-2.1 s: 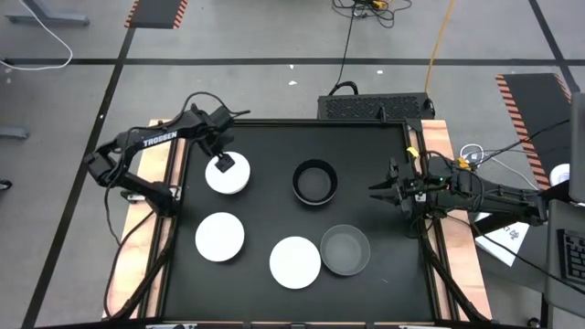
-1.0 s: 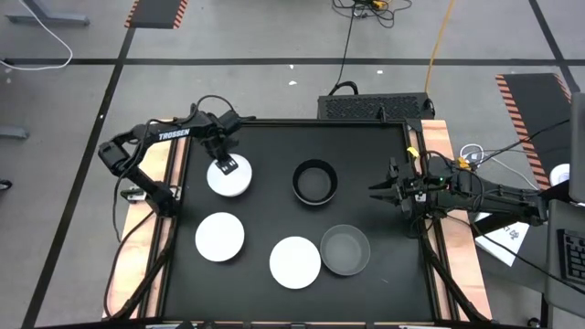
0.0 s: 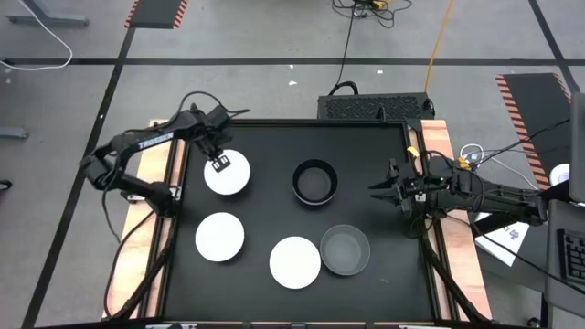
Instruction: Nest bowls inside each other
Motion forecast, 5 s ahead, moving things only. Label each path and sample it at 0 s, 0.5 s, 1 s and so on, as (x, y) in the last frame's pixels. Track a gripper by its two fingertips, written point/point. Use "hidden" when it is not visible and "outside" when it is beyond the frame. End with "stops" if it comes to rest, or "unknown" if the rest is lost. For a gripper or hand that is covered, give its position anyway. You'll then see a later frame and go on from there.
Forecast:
white bowl: (227, 172) (224, 173) (219, 174) (216, 173) (224, 180) (248, 180) (272, 177) (298, 168) (308, 171) (309, 172) (310, 176)
left gripper: (222, 164)/(218, 158) (217, 166)/(213, 160) (210, 167)/(206, 161) (203, 168)/(200, 163) (212, 164)/(209, 160) (240, 160)/(241, 157) (266, 155)/(267, 153) (294, 148)/(295, 145) (303, 155)/(302, 150) (302, 159)/(299, 153) (302, 163)/(299, 157)

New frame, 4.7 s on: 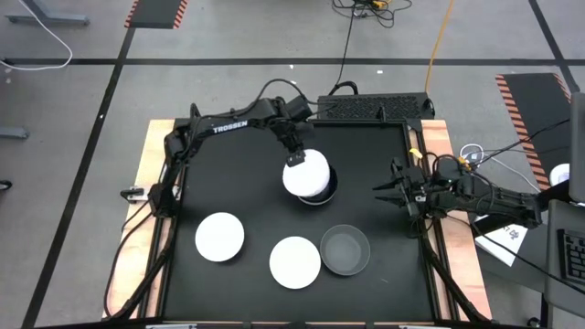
white bowl: (306, 173) (313, 178) (297, 184) (289, 187) (284, 188) (285, 188) (287, 187) (288, 182) (289, 179) stops
black bowl: (314, 182) (314, 182) (298, 186) (290, 189) (285, 190) (285, 190) (287, 189) (288, 184) (289, 182) stops
left gripper: (299, 160)/(296, 154) (304, 165)/(302, 159) (293, 174)/(291, 167) (287, 179)/(286, 172) (284, 181)/(284, 174) (285, 182)/(284, 175) (286, 181)/(285, 173) (286, 175)/(285, 167) stops

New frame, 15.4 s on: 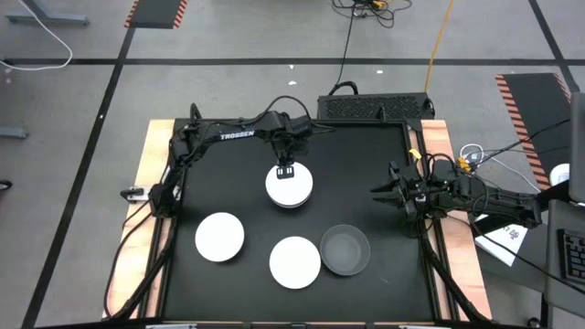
left gripper: (286, 172)/(285, 164) (289, 175)/(287, 161) (285, 170)/(284, 156) (280, 166)/(280, 152) (266, 169)/(268, 151) (250, 171)/(249, 154) (240, 170)/(237, 154) (236, 179)/(238, 166) (230, 180)/(231, 167) (229, 184)/(229, 171) (233, 190)/(232, 177)

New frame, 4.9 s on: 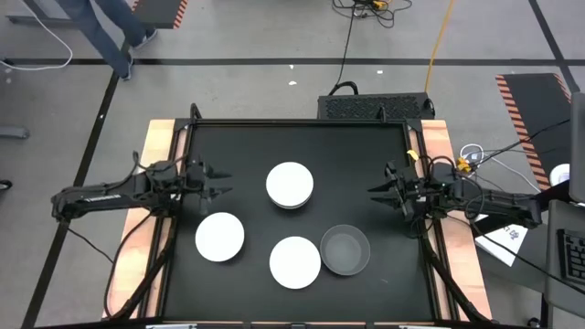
right gripper: (367, 191)/(370, 198) (368, 195)/(370, 203) (371, 199)/(376, 207) (362, 206)/(367, 214) (354, 214)/(359, 223) (349, 220)/(354, 229) (345, 223)/(348, 231) (347, 225)/(349, 233) (353, 224)/(353, 232) (362, 220)/(360, 229) (365, 228)/(361, 237)

